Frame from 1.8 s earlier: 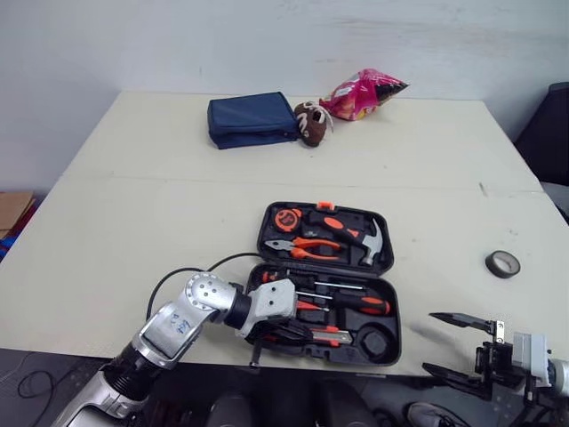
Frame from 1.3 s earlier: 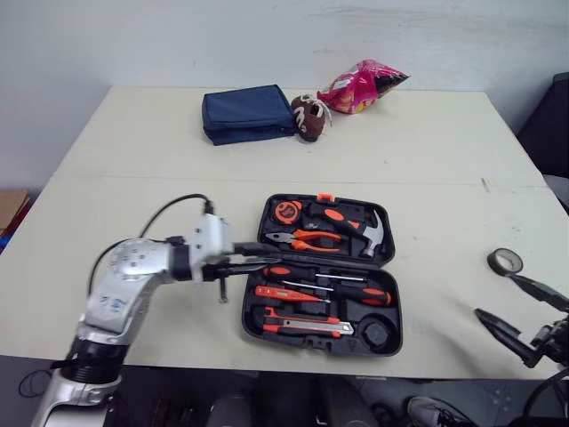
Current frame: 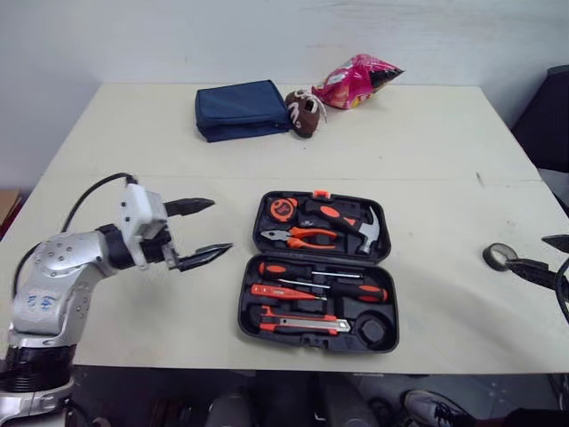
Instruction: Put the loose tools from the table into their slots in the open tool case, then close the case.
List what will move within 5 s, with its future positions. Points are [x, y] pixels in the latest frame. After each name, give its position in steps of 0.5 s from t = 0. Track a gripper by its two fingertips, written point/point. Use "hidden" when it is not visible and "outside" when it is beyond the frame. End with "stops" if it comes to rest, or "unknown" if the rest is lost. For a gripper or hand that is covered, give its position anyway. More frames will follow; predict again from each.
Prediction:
black tape roll: [500, 257] [499, 256] [481, 253] [460, 251] [402, 286] [384, 326] [382, 324] [380, 323] [376, 327] [379, 325] [381, 325]
left gripper: [215, 203]/[233, 245] [277, 225]/[284, 279] [293, 233]/[295, 293] [297, 237]/[296, 302] [296, 246]/[294, 307] [297, 246]/[296, 307] [291, 248]/[291, 307] [286, 249]/[286, 307] stops
right gripper: [541, 238]/[504, 262] [510, 250]/[486, 273] [482, 253]/[468, 271] [456, 255]/[452, 265] [403, 293]/[399, 305] [388, 333]/[383, 348] [385, 331]/[381, 347] [383, 329]/[378, 347] [379, 334]/[375, 350] [381, 332]/[377, 347] [380, 324]/[381, 346]

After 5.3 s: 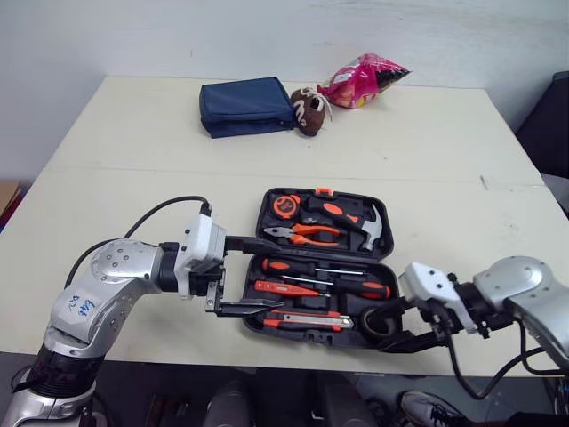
black tape roll: [378, 325] [378, 325] [378, 326] [380, 326] [381, 326] [375, 320] [365, 309] [366, 307] [368, 305] [365, 299] [360, 291]
black tool case: [324, 269] [326, 269] [326, 271] [327, 271] [328, 269] [322, 263] [313, 254] [314, 252] [315, 250] [314, 241] [312, 229]
left gripper: [284, 249]/[284, 303] [280, 248]/[282, 303] [269, 241]/[272, 294] [264, 240]/[267, 278] [267, 245]/[268, 262] [265, 243]/[264, 247] [258, 231]/[258, 235] [260, 219]/[259, 223] [261, 206]/[261, 211] [260, 196]/[260, 200] [257, 185]/[257, 190]
right gripper: [371, 316]/[377, 350] [364, 323]/[366, 338] [366, 326]/[365, 333] [374, 310]/[373, 316] [383, 283]/[382, 289] [381, 261]/[381, 267] [370, 248]/[370, 254] [368, 238]/[368, 244] [367, 229]/[367, 234] [368, 219]/[368, 224] [369, 209]/[369, 214]

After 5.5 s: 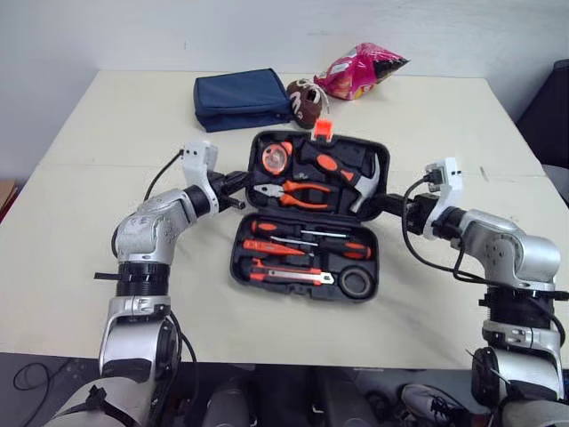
black tool case: [310, 218] [314, 244] [315, 263] [310, 255] [304, 248] [300, 242] [301, 241] [302, 239] [301, 241] stops
left gripper: [255, 175]/[255, 180] [216, 208]/[223, 221] [189, 235]/[200, 254] [207, 238]/[215, 253] [226, 242]/[229, 251] [249, 243]/[249, 248] [290, 235]/[291, 239] [332, 227]/[333, 230] [329, 229]/[330, 232] [326, 231]/[327, 235] [324, 235]/[325, 239]
right gripper: [371, 198]/[371, 204] [391, 228]/[387, 241] [403, 251]/[396, 269] [383, 248]/[378, 261] [363, 245]/[361, 253] [347, 243]/[346, 247] [341, 246]/[340, 250] [336, 249]/[335, 254] [343, 270]/[342, 274] [342, 279]/[341, 283] [330, 275]/[329, 279]

